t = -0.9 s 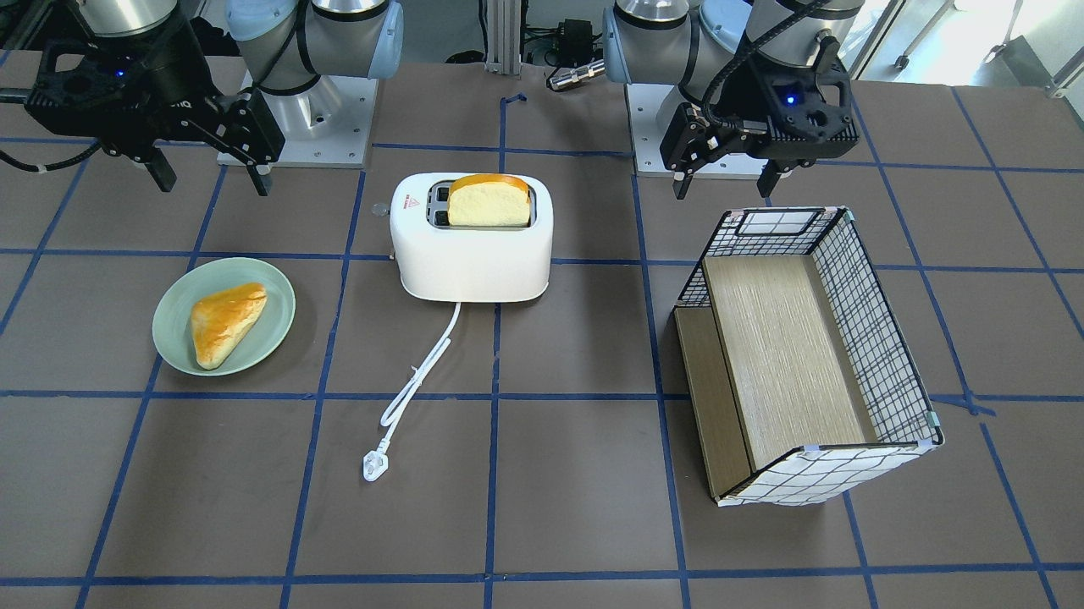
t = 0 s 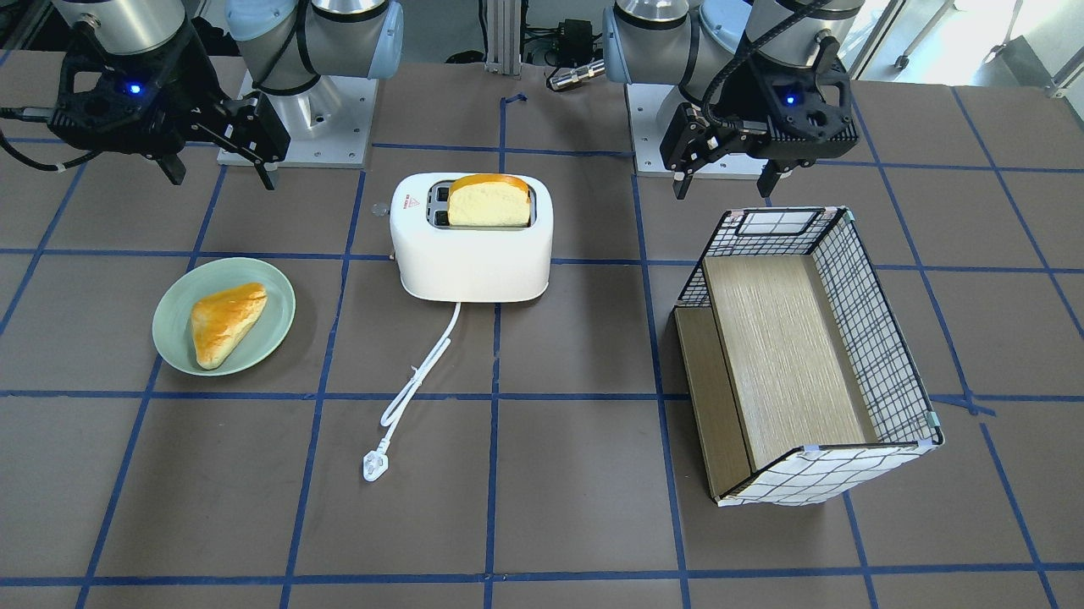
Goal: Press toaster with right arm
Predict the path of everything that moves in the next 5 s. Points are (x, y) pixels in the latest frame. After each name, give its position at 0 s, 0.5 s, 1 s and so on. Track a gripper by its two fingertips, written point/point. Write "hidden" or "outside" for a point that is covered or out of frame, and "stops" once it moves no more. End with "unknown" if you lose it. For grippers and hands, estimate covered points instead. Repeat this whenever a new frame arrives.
robot's right gripper: (270, 185)/(185, 180) (269, 184)/(184, 178) (269, 184)/(184, 178) (268, 187)/(202, 183) (253, 181)/(251, 181) (291, 182)/(290, 182) (328, 183)/(328, 183) (355, 188)/(355, 188) (368, 192)/(367, 192) (377, 191)/(377, 191) (382, 196)/(382, 196)

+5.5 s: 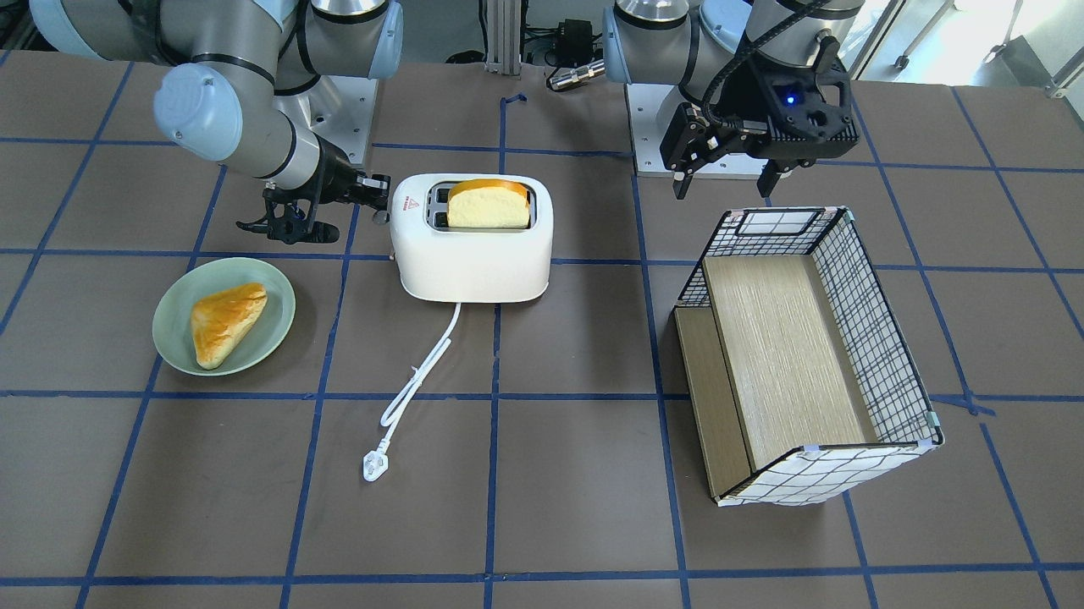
robot's right gripper: (383, 204)/(383, 204) (384, 212)/(384, 212) (385, 215)/(384, 215) (386, 217)/(386, 217) (389, 219)/(389, 219) (389, 222)/(389, 222) (380, 221)/(380, 221) (370, 202)/(361, 200) (331, 199)/(264, 191) (266, 208)/(185, 194) (247, 219)/(162, 204)

